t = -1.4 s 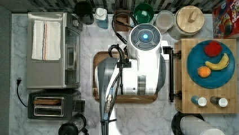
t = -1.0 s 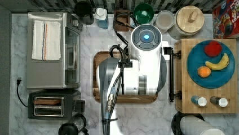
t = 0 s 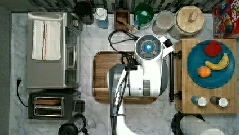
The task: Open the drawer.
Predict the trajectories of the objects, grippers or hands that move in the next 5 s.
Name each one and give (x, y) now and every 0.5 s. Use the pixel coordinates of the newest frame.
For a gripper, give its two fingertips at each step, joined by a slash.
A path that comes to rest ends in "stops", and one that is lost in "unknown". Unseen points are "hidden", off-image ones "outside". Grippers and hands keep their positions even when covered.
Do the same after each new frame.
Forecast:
wooden drawer with black handle: (203, 76) (203, 76) (203, 76) (203, 76) (203, 76) (203, 76) (203, 76) (201, 76) (193, 76) (183, 76) (176, 76)
gripper: (157, 64)/(139, 60) (172, 68)/(154, 65) (184, 67)/(166, 64) (182, 67)/(165, 64) (174, 68)/(158, 66) (176, 67)/(160, 65) (175, 70)/(160, 67) (172, 72)/(157, 69) (163, 72)/(147, 69) (153, 71)/(138, 68) (140, 71)/(126, 67)

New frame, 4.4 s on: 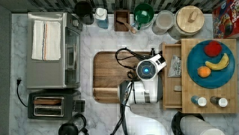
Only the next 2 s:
wooden drawer with black handle: (185, 76) (178, 76) (171, 76) (168, 76) (168, 76)
gripper: (154, 71)/(140, 69) (143, 71)/(129, 67) (136, 71)/(122, 67) stops

